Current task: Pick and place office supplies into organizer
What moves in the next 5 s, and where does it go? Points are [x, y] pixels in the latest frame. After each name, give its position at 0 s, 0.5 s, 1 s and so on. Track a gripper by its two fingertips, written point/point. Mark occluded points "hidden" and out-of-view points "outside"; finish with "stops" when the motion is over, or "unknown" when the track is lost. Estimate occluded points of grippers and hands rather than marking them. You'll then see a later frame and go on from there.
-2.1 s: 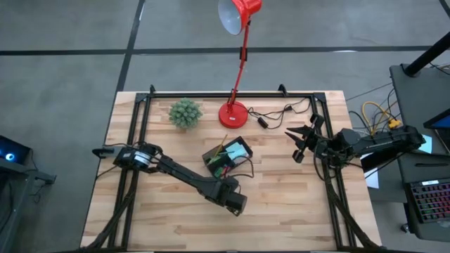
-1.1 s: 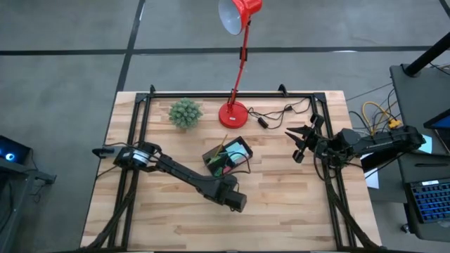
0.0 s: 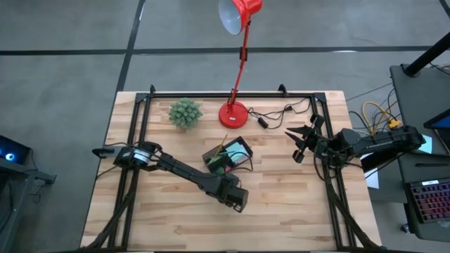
robot's left gripper: [228, 202]/[231, 204] [226, 205]/[228, 206] [225, 203]/[226, 204] [234, 196]/[235, 198] [236, 179]/[238, 181] [230, 170]/[231, 172] [223, 165]/[224, 167] [222, 166]/[223, 168] [221, 164]/[224, 170] [248, 175]/[249, 181] [255, 177]/[255, 177]

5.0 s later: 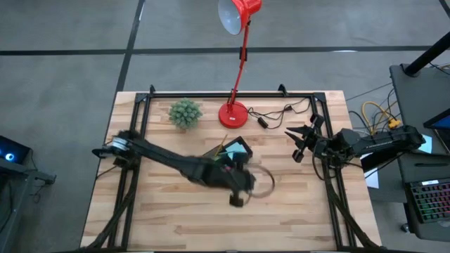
robot's left gripper: [255, 177]/[255, 177] [220, 159]/[220, 159] [185, 151]/[185, 151] [180, 152]/[180, 152] [176, 153]/[176, 153] [176, 152]/[176, 152] [175, 156]/[175, 156] stops
robot's right gripper: [285, 131]/[286, 129] [284, 132]/[285, 130] [284, 132]/[285, 129] [287, 130]/[288, 127] [282, 135]/[283, 132] [287, 146]/[287, 144] [285, 155]/[285, 155] stops

